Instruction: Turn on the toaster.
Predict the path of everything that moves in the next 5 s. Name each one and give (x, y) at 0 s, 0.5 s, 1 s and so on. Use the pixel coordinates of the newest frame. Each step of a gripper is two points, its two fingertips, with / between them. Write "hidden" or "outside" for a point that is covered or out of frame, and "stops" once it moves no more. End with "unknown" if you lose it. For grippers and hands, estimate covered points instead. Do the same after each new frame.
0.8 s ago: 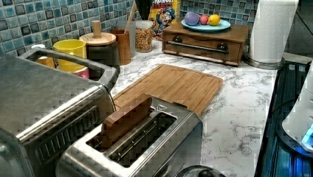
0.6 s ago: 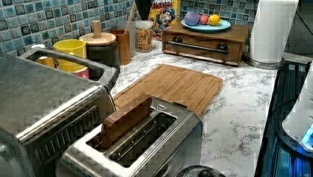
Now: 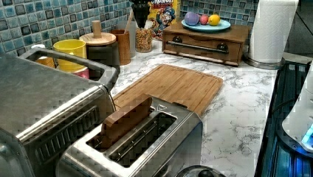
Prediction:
brown toast slice: (128, 125) (128, 125) (128, 125) (128, 125) (128, 125) (128, 125) (128, 125) (128, 125) (126, 133) (124, 139) (124, 139)
black robot gripper: (140, 28)/(142, 27) (152, 41)/(154, 40) (161, 58)/(163, 56) (171, 75)/(173, 74) (181, 87)/(183, 85) (177, 90)/(179, 88) (189, 102)/(191, 100) (185, 102)/(187, 100) (182, 119)/(184, 118) (180, 130)/(182, 128) (179, 130)/(181, 128)

